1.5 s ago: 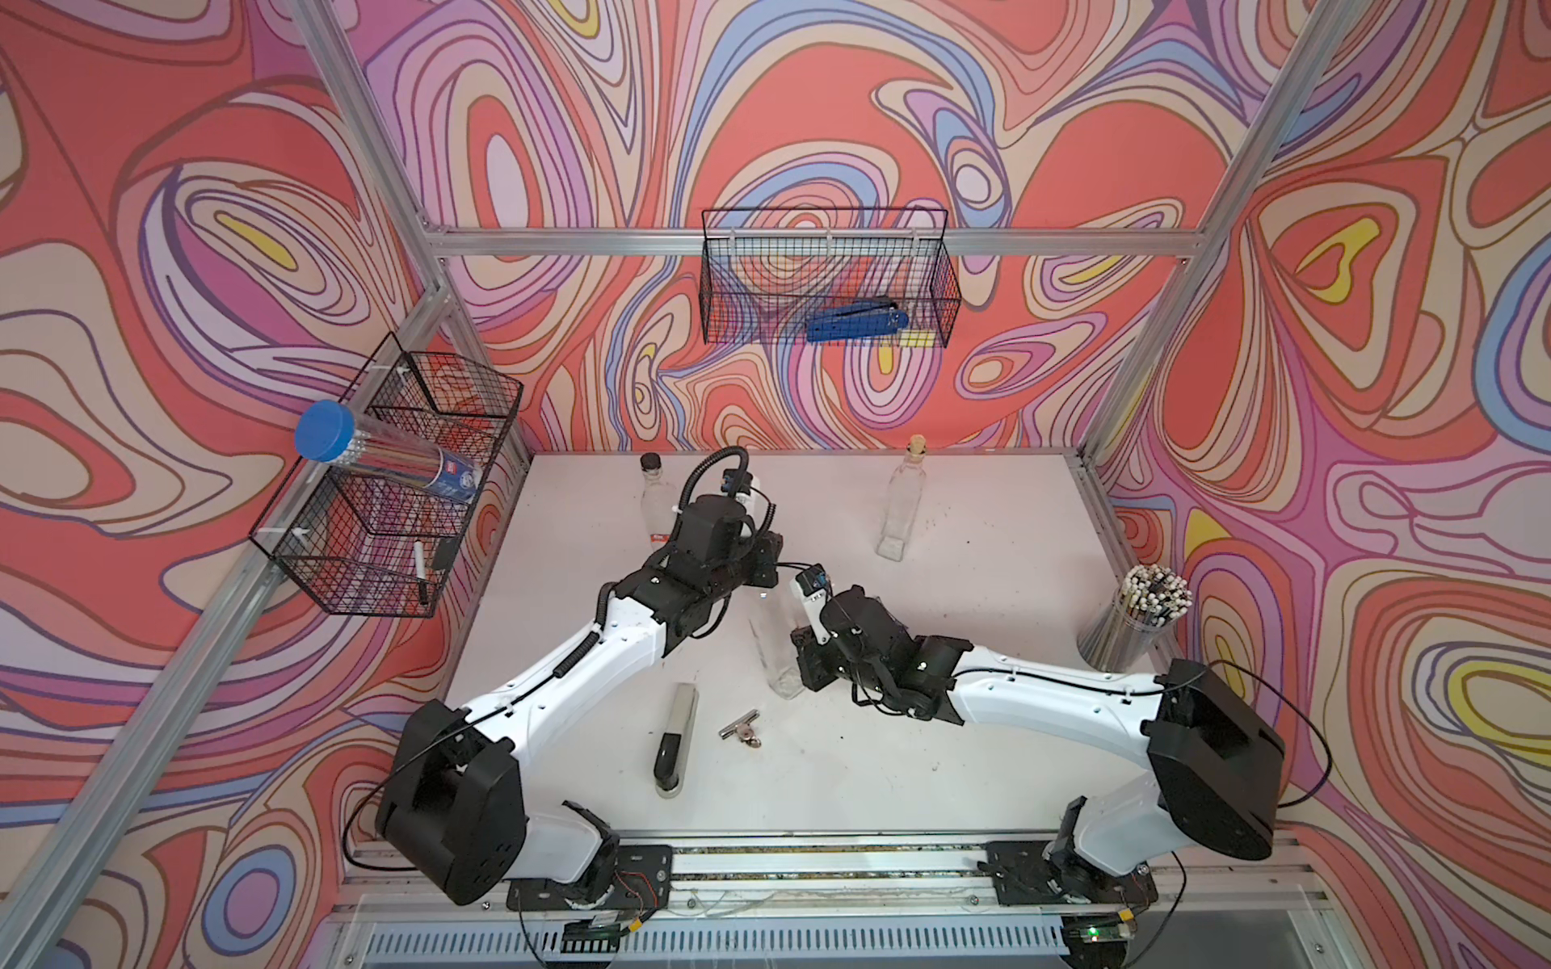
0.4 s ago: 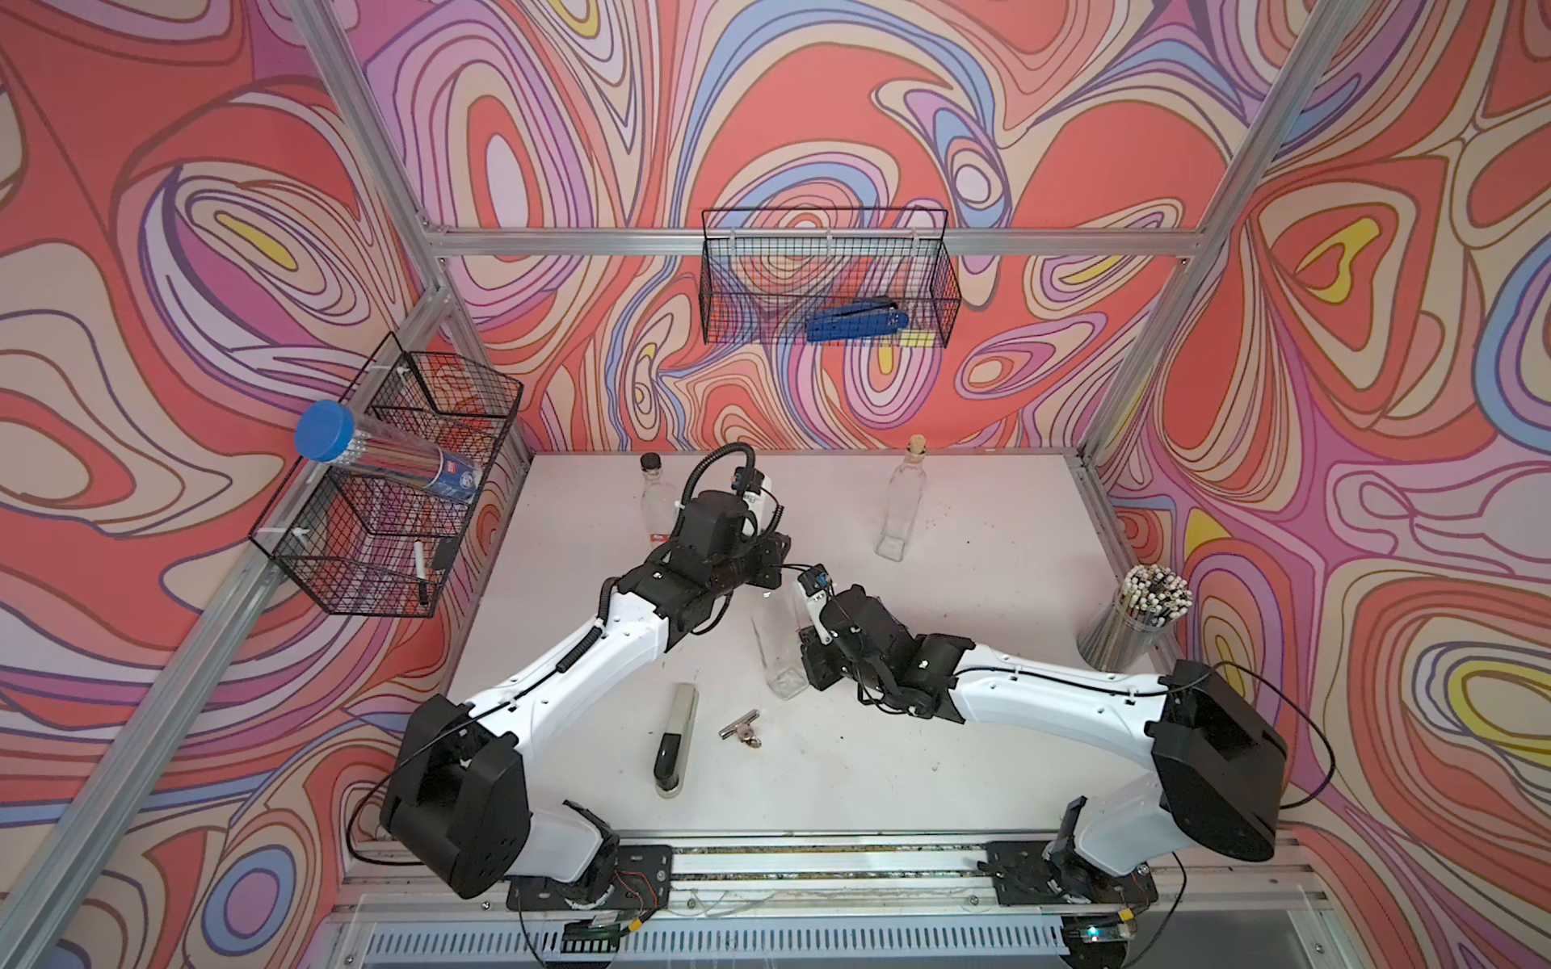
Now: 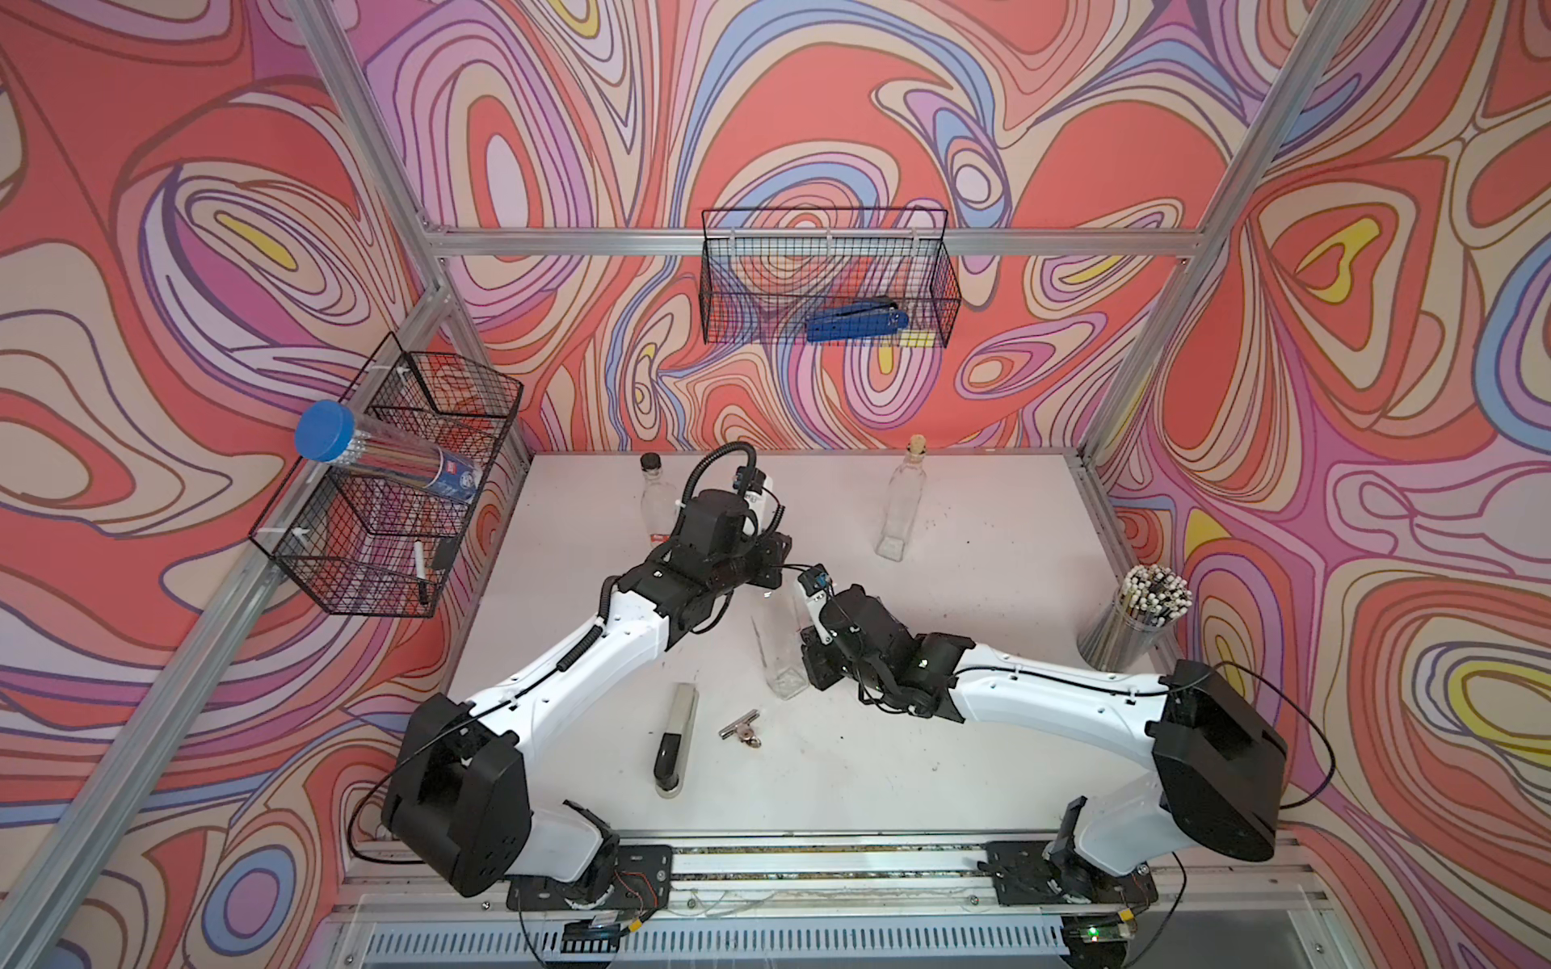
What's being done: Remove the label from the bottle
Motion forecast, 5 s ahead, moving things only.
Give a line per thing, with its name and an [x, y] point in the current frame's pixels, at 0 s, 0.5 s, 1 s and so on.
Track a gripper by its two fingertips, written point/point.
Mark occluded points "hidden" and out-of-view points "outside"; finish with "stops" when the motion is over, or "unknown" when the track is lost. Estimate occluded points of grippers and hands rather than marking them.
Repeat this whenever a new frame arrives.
small red label: hidden hidden [807, 627] hidden hidden hidden hidden hidden hidden hidden [824, 597]
robot's right gripper: [803, 635]/[805, 634] [806, 633]/[808, 633] [810, 631]/[812, 630] [814, 626]/[816, 626] [815, 626]/[816, 625] [817, 624]/[819, 624] [818, 629]/[819, 628] [817, 632]/[819, 631] [818, 631]/[820, 630] [825, 624]/[827, 623] [832, 618]/[834, 617]

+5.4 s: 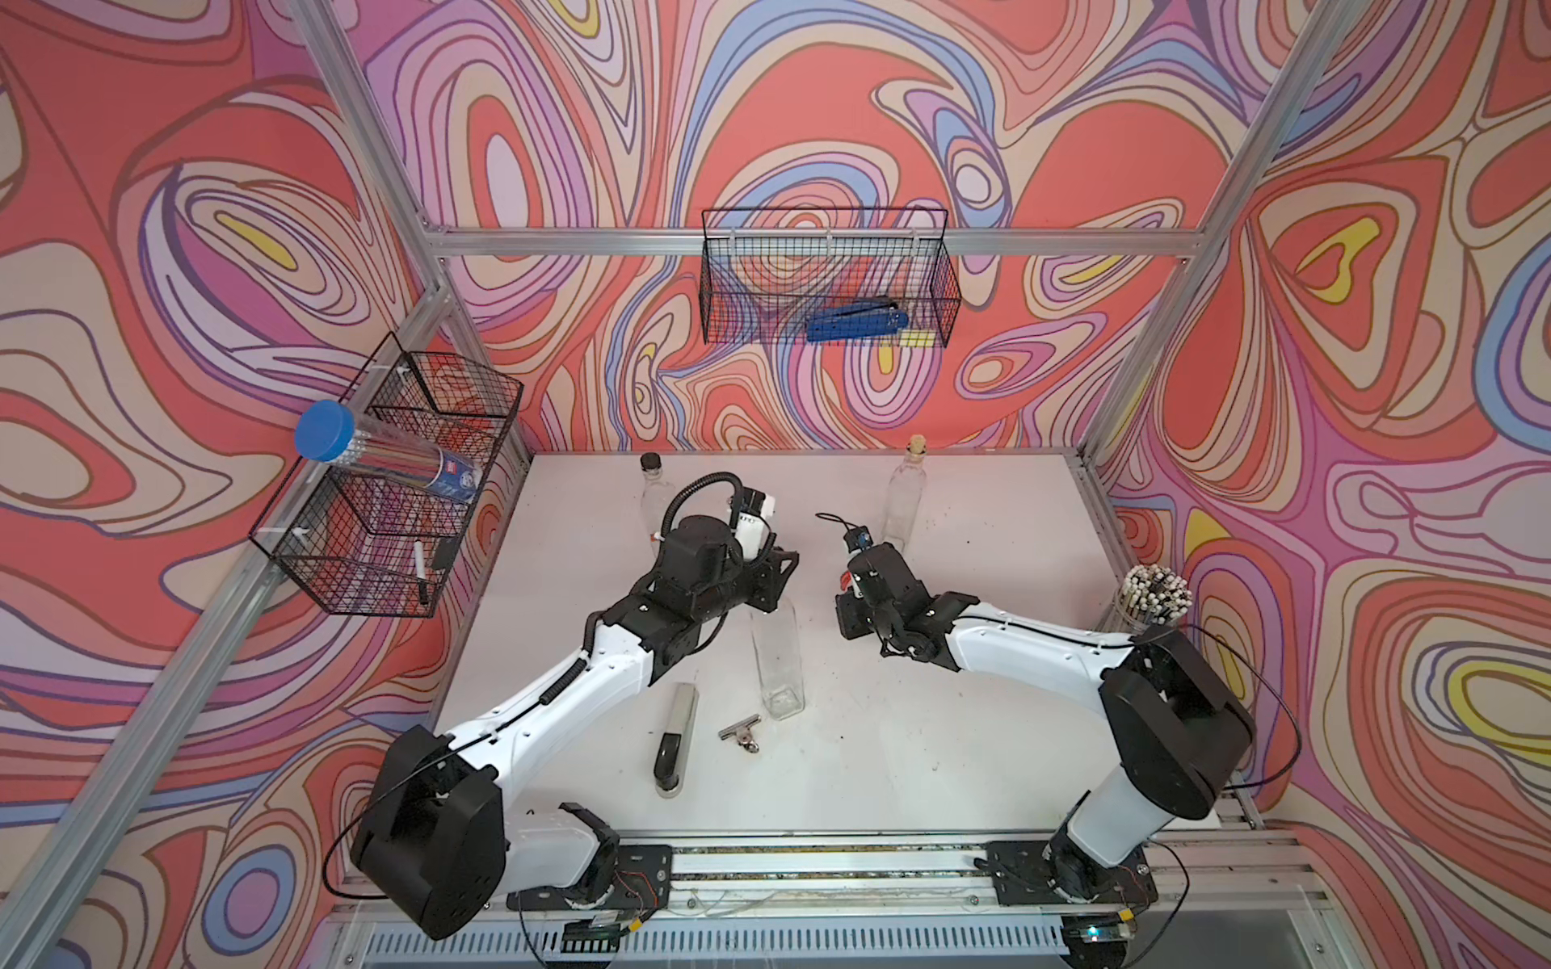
clear glass bottle with cork: [775, 652] [780, 635] [783, 629] stops
robot's left gripper: [784, 553]/[798, 558] [781, 546]/[795, 551] [781, 539]/[796, 544] [799, 540]/[814, 548] [807, 545]/[822, 554] [809, 543]/[832, 557] [806, 536]/[839, 556] [788, 522]/[827, 542] [715, 506]/[767, 515] [684, 532]/[735, 534] [674, 541]/[730, 542]
robot's right gripper: [846, 597]/[848, 597] [838, 600]/[851, 596] [829, 598]/[856, 592] [825, 572]/[878, 562] [829, 572]/[883, 562] [831, 571]/[884, 561] [832, 570]/[885, 559] [834, 557]/[887, 545] [791, 547]/[840, 520] [762, 587]/[811, 555] [772, 581]/[793, 568]

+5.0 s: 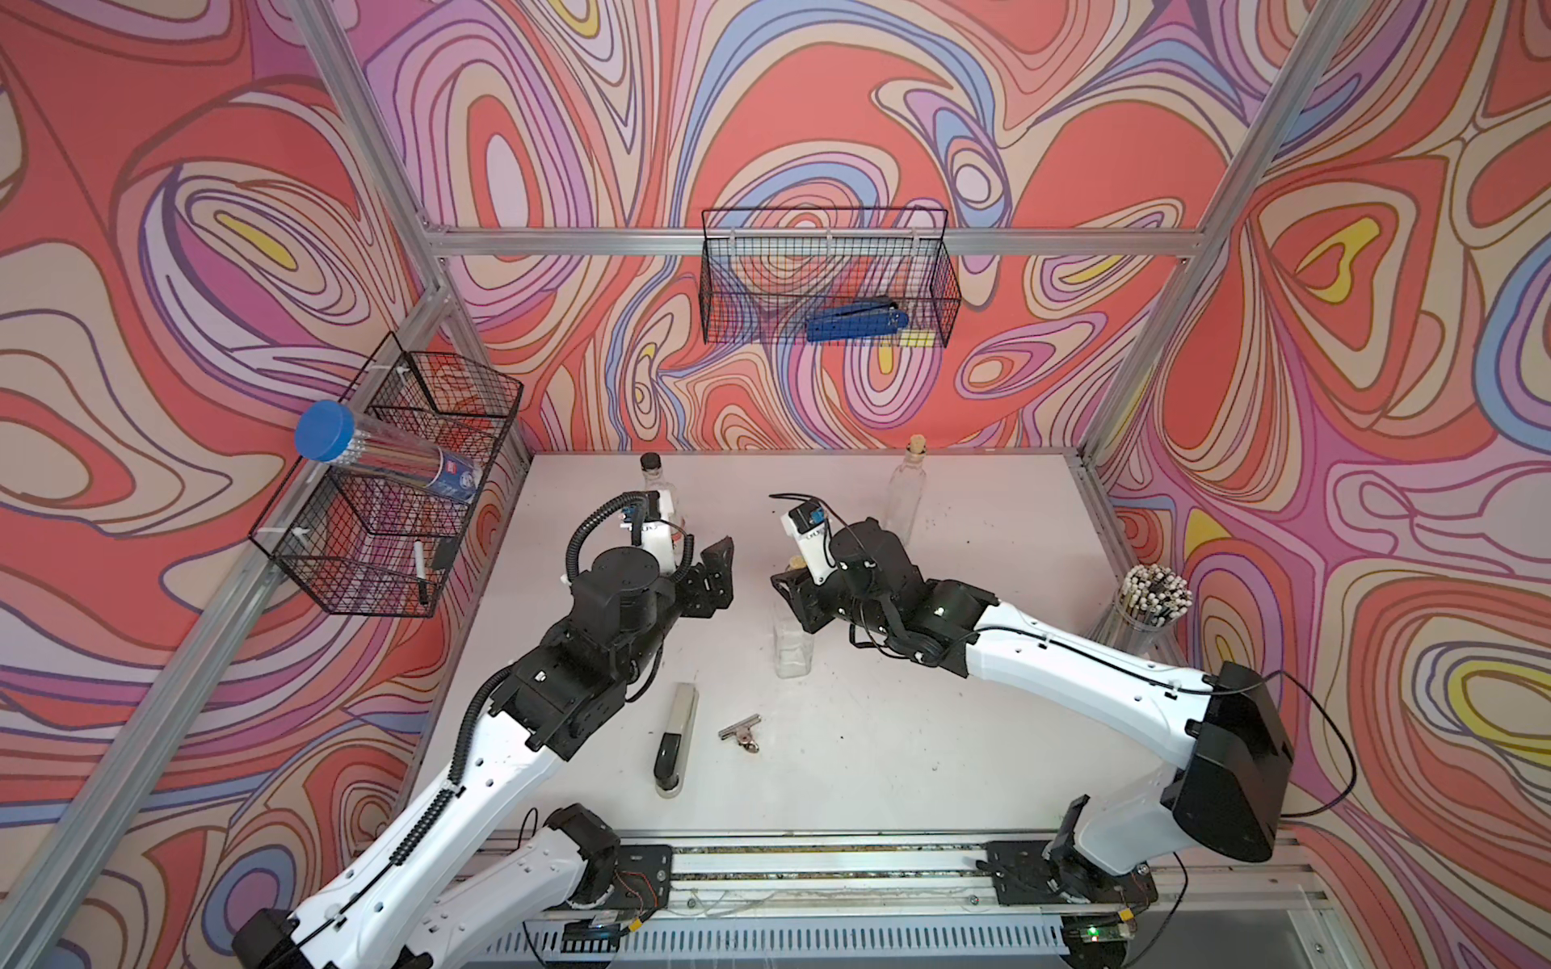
clear glass bottle with cork: [792, 625] [801, 581] [810, 537] [816, 502] stops
robot's left gripper: [674, 541]/[730, 542] [668, 547]/[725, 547] [677, 550]/[733, 553] [690, 550]/[745, 555] [694, 550]/[748, 555] [694, 550]/[748, 555] [697, 550]/[752, 555] [665, 513]/[723, 510] [638, 463]/[699, 460] [638, 457]/[696, 457] [633, 451]/[685, 449]
robot's right gripper: [772, 581]/[793, 568] [767, 563]/[783, 553] [799, 455]/[817, 449] [805, 457]/[821, 452] [801, 457]/[820, 451] [797, 449]/[820, 442] [796, 436]/[844, 422] [820, 510]/[874, 486] [822, 582]/[869, 552] stops

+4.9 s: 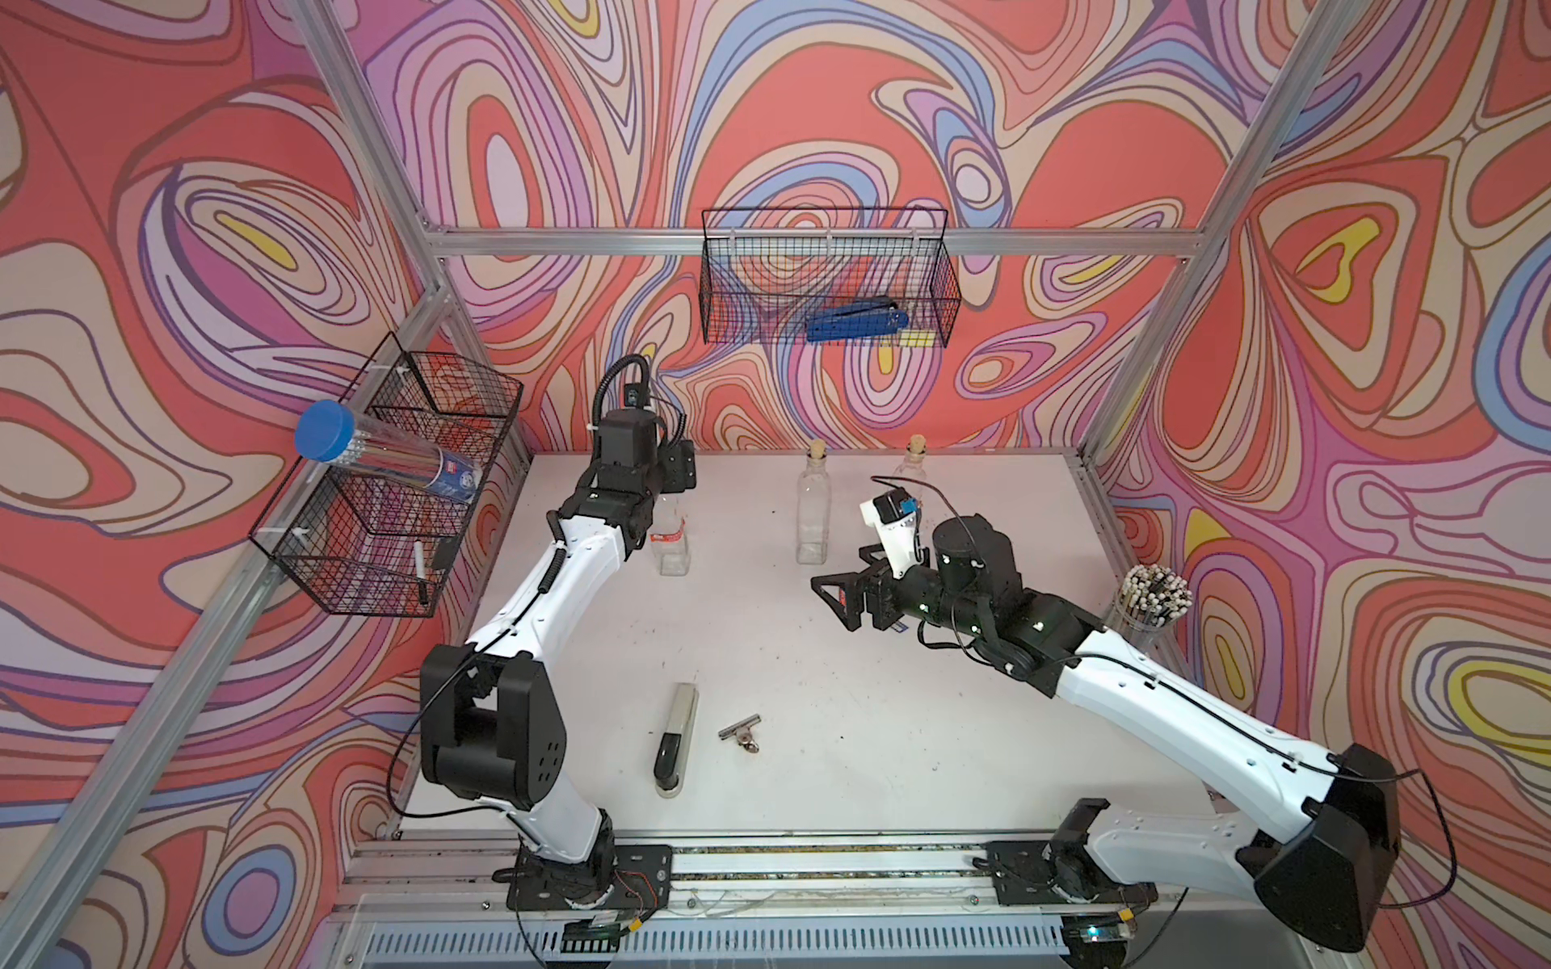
clear bottle with black cap: [662, 518] [666, 518] [673, 521] [680, 530] [704, 563] [727, 576] [746, 587] [752, 592] [760, 595] [775, 589] [775, 592]
red and white label strip: [669, 535] [671, 535] [678, 535] [683, 545] [709, 573] [732, 587] [751, 600] [759, 607] [767, 612] [780, 598] [778, 599]
robot's left gripper: [632, 451]/[685, 449] [645, 467]/[687, 465] [659, 470]/[676, 469] [656, 479]/[674, 477] [685, 504]/[703, 502] [700, 519]/[718, 515] [719, 526]/[736, 522] [728, 529]/[745, 525] [739, 515]/[769, 513] [754, 491]/[773, 495] [764, 488]/[770, 492]
robot's right gripper: [813, 583]/[859, 555] [811, 584]/[857, 556] [806, 587]/[851, 560] [796, 595]/[841, 566] [759, 614]/[804, 580] [755, 648]/[800, 612] [746, 639]/[787, 599] [747, 643]/[769, 616] [759, 652]/[777, 625] stops

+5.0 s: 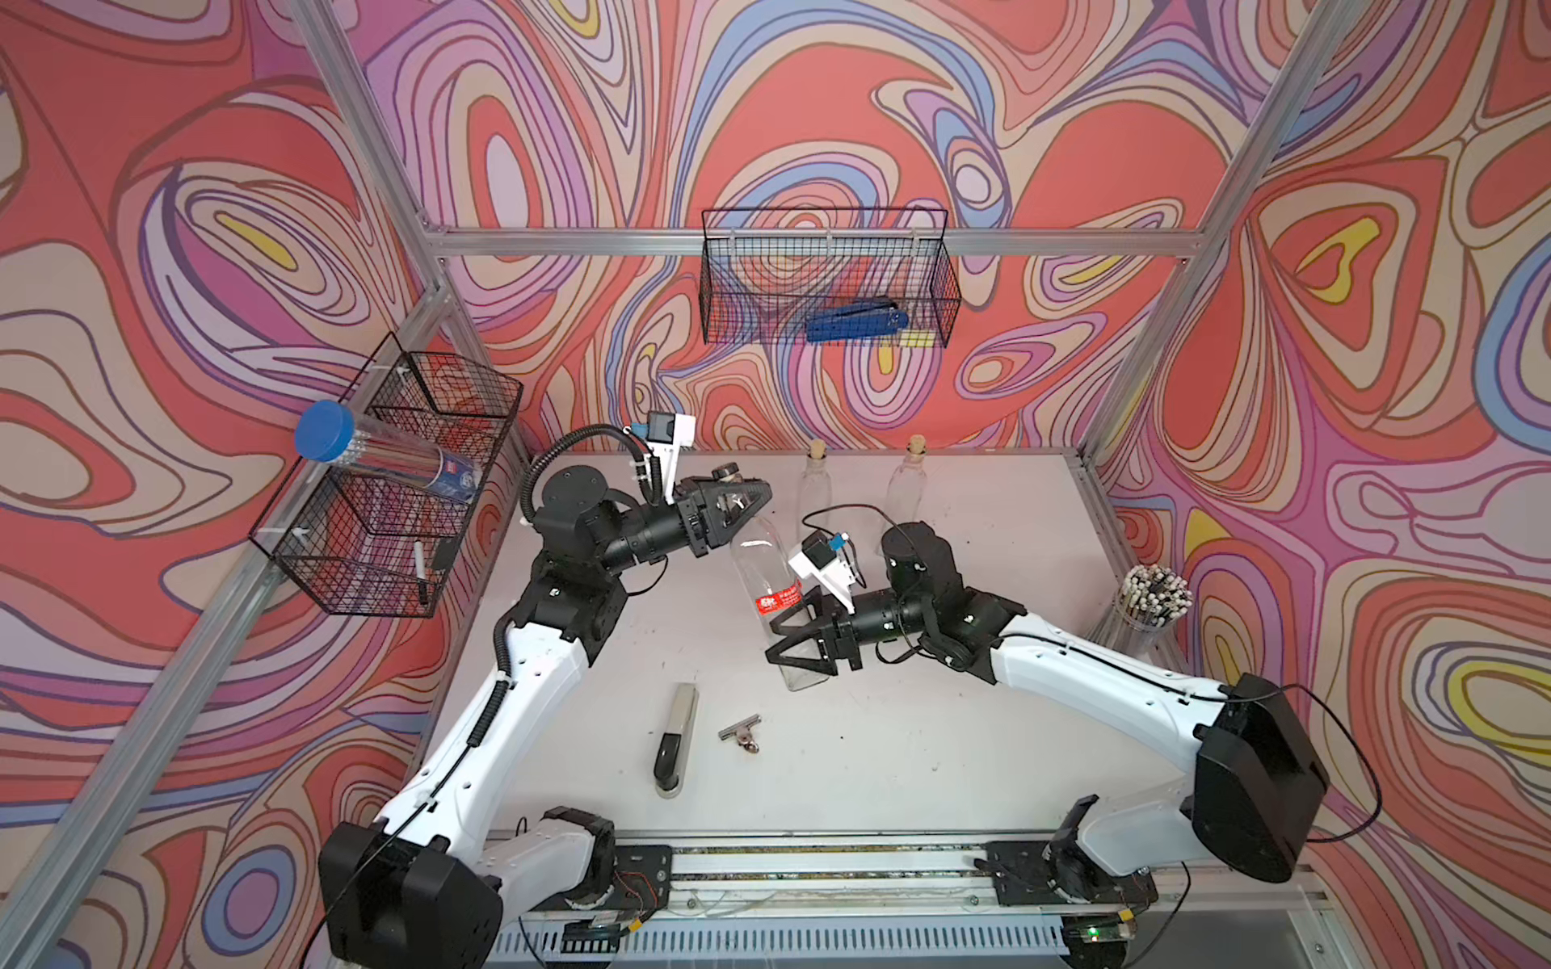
clear bottle with black cap: [775, 591] [772, 611] [769, 631] [763, 641] stops
red and white label strip: [778, 598] [779, 612] [780, 627] stops
robot's left gripper: [763, 488]/[770, 491] [758, 493]/[766, 496] [749, 521]/[765, 519] [746, 552]/[763, 550] stops
robot's right gripper: [768, 655]/[769, 630] [765, 658]/[771, 622] [786, 636]/[806, 605] [780, 632]/[795, 618] [767, 639]/[789, 621] [759, 641]/[780, 624] [758, 638]/[777, 624] [759, 638]/[778, 624] [762, 638]/[776, 628] stops

